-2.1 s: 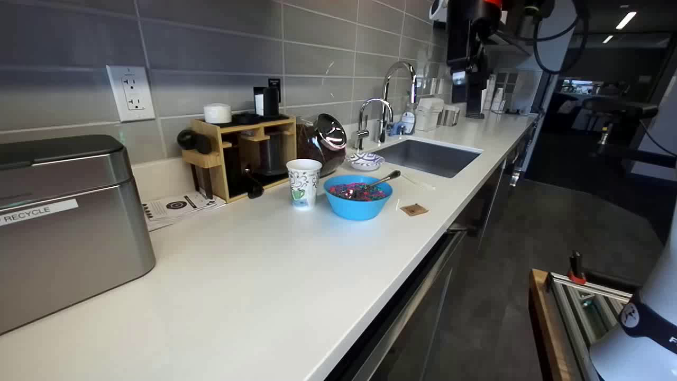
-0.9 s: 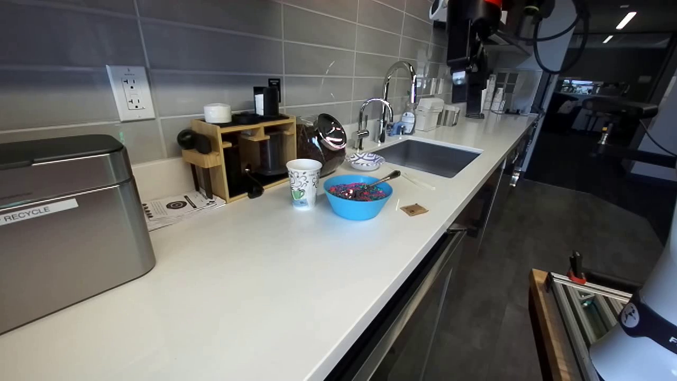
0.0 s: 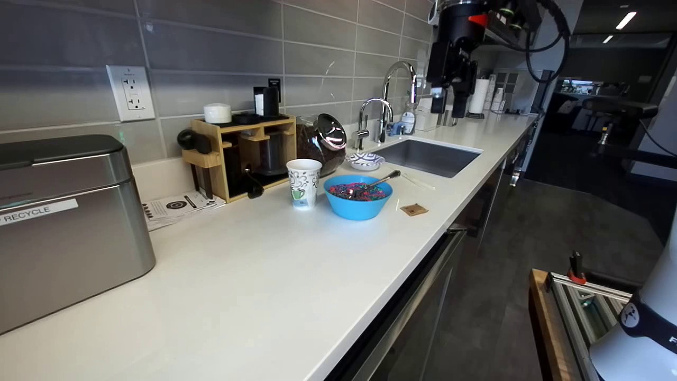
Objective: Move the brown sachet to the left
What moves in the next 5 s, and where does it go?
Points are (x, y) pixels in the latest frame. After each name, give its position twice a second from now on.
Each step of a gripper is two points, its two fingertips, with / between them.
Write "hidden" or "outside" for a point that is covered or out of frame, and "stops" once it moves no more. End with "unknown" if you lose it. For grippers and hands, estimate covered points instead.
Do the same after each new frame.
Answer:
gripper: (457, 118)/(439, 115) (458, 144)/(435, 148) (459, 164)/(435, 170) (456, 165)/(432, 170) (449, 183)/(424, 188) (437, 197)/(412, 202) (432, 206)/(407, 211) (428, 209)/(404, 213) (427, 208)/(405, 214) (423, 206)/(403, 214) (420, 207)/(408, 212)

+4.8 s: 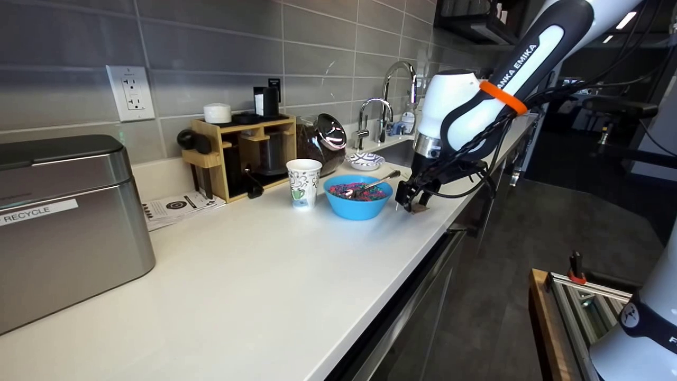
brown sachet: (416, 208) (417, 206) (414, 203) (414, 204) (414, 204) (414, 204) (414, 204) (414, 204) (415, 200) (419, 191) (424, 182)
gripper: (420, 207)/(407, 212) (420, 206)/(410, 210) (415, 197)/(406, 199) (410, 183)/(403, 185) (422, 190)/(414, 192) (422, 196)/(412, 197) (423, 204)/(414, 204) (419, 207)/(407, 207) (414, 211)/(409, 210) (411, 208)/(411, 208) (420, 191)/(420, 191)

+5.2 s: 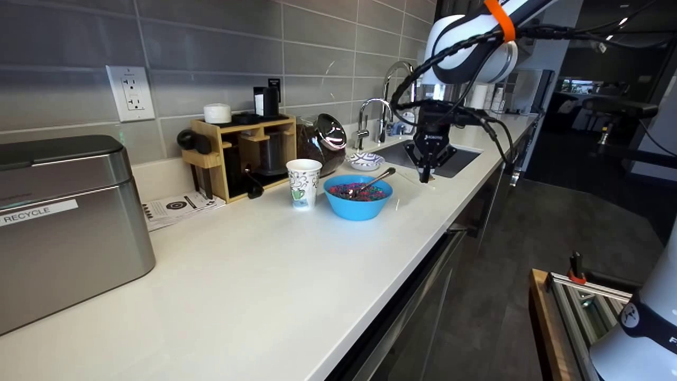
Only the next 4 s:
brown sachet: (425, 178) (404, 160) (394, 156) (366, 158) (319, 163) (284, 168) (261, 217) (256, 233) (256, 233)
gripper: (424, 182)/(424, 182) (405, 160)/(405, 160) (394, 162)/(394, 162) (388, 162)/(388, 162) (326, 168)/(326, 168) (285, 176)/(285, 176) (275, 163)/(264, 165) (313, 123)/(287, 123) (381, 104)/(361, 104)

